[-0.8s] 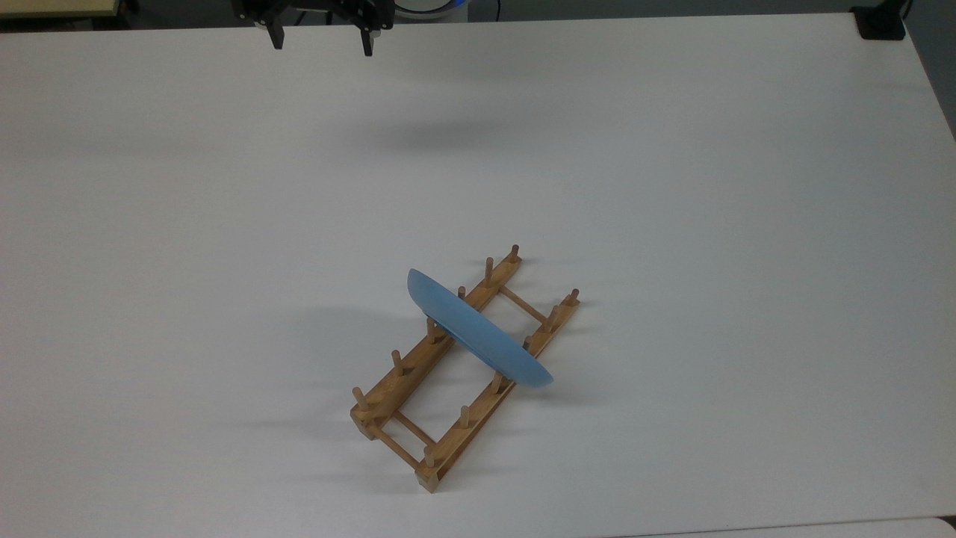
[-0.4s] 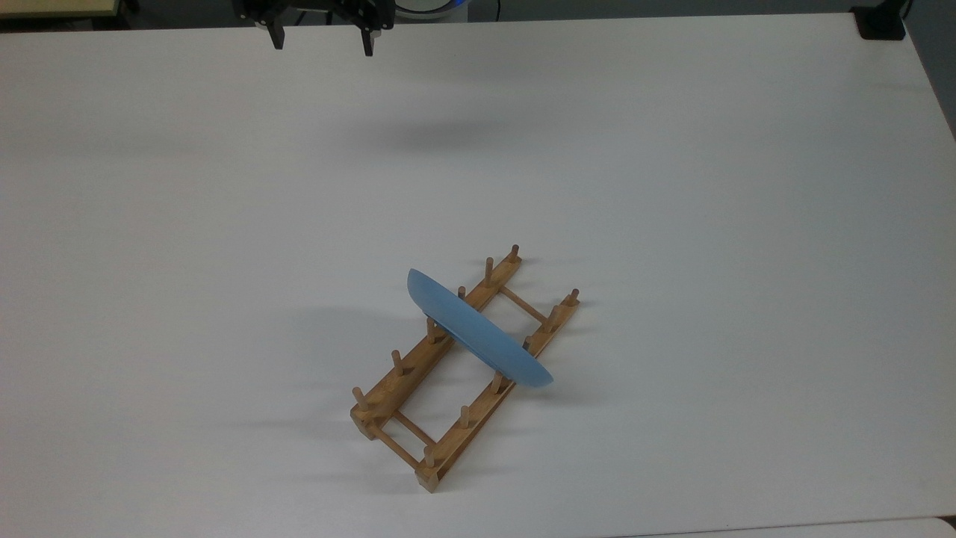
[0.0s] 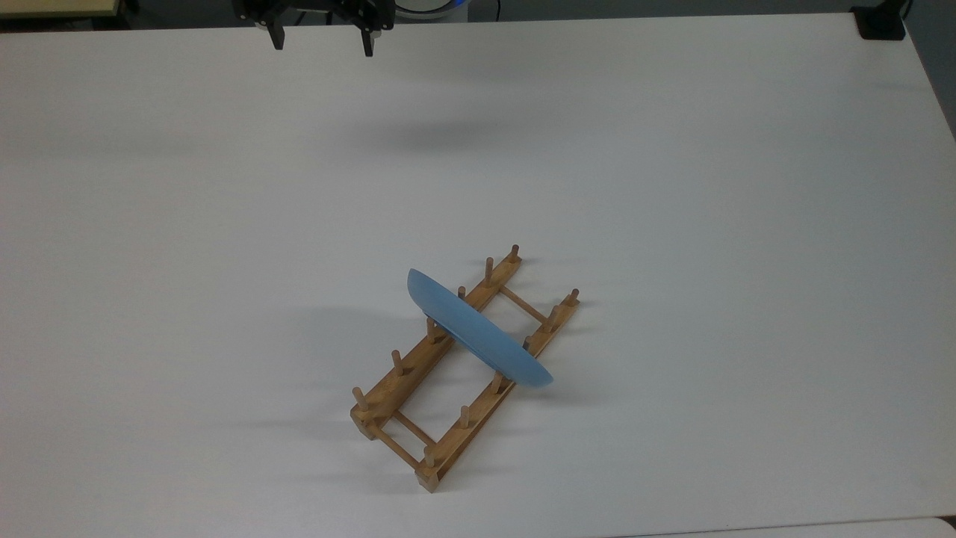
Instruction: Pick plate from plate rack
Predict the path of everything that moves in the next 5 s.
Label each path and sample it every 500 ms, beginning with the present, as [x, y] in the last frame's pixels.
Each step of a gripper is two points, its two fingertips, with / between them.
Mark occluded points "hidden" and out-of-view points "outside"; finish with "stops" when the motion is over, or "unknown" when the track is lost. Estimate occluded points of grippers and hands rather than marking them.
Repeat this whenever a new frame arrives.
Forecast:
blue plate: [480, 329] [480, 329] [480, 329] [480, 329] [477, 330] [484, 337] [488, 319] [502, 299] [533, 250] [514, 178] [479, 137]
gripper: [285, 44]/[367, 51] [287, 112]/[372, 118] [357, 184]/[444, 192] [392, 261]/[438, 269] [397, 279]/[421, 284] [416, 282]/[421, 283] [403, 271]/[407, 272] [399, 243]/[403, 244] [445, 219]/[449, 220] [453, 157]/[456, 156] [405, 162]/[407, 160]

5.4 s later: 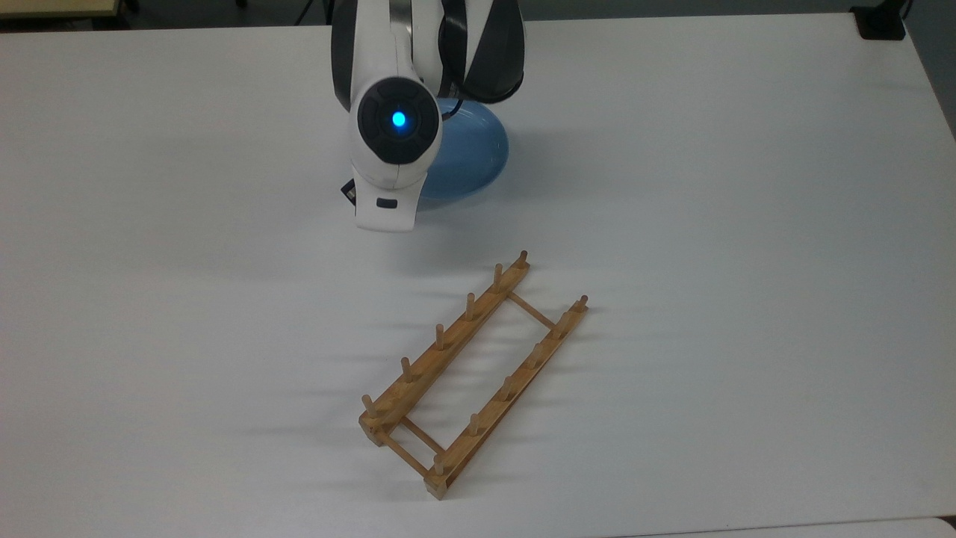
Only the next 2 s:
gripper: [385, 177]/[387, 175] [371, 188]/[390, 173] [342, 183]/[403, 154] [325, 100]/[405, 108] [303, 47]/[386, 62]

